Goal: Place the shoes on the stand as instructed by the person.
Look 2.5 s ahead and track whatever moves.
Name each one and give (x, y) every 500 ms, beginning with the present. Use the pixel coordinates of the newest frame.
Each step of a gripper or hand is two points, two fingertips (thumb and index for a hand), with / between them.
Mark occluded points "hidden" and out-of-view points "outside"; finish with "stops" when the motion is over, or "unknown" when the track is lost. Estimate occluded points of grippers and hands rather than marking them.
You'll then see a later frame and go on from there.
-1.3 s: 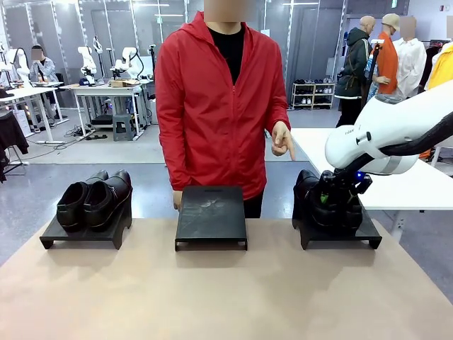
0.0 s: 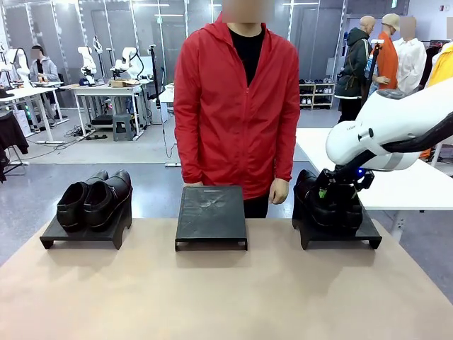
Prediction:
black robot gripper: (321, 198)/(347, 204) (355, 181)/(379, 193) (376, 171)/(398, 187) outside outside outside
human hand on the left: (200, 203)/(196, 206) (195, 202)/(191, 206) (181, 203)/(177, 207) (158, 207)/(154, 210) (156, 208)/(152, 212) (168, 208)/(164, 211)
human hand on the right: (270, 200)/(274, 203) (271, 200)/(275, 203) (258, 201)/(263, 204) (236, 203)/(240, 206) (237, 205)/(241, 209) (243, 210)/(246, 213)

